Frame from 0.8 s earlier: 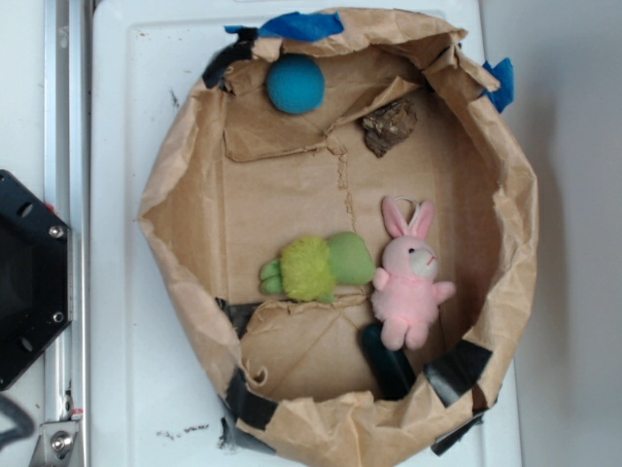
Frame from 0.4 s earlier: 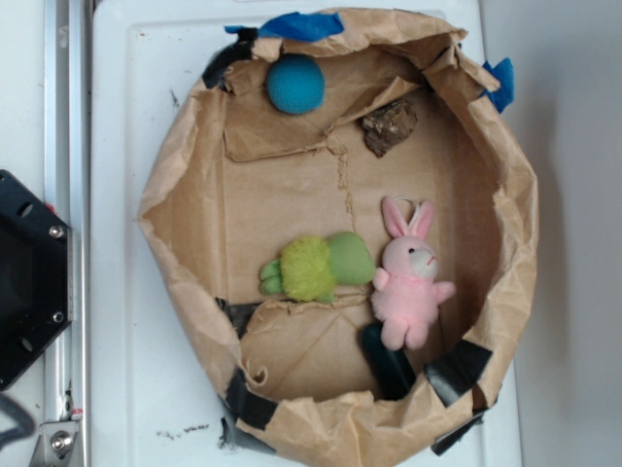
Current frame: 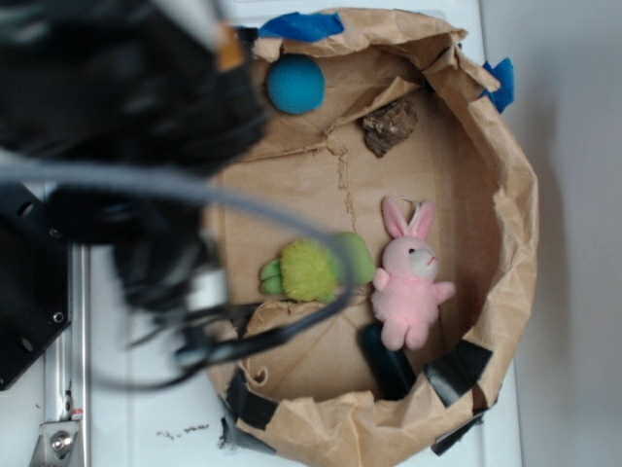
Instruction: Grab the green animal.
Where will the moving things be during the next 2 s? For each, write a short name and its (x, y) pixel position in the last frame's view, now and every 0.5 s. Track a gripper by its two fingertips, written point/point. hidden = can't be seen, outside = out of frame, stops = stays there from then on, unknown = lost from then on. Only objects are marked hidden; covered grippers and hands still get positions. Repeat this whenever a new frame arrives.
robot's right gripper: (175, 145)/(193, 296) (301, 185)/(307, 299) (303, 190)/(307, 296) (305, 198)/(313, 294) (329, 239)/(330, 322)

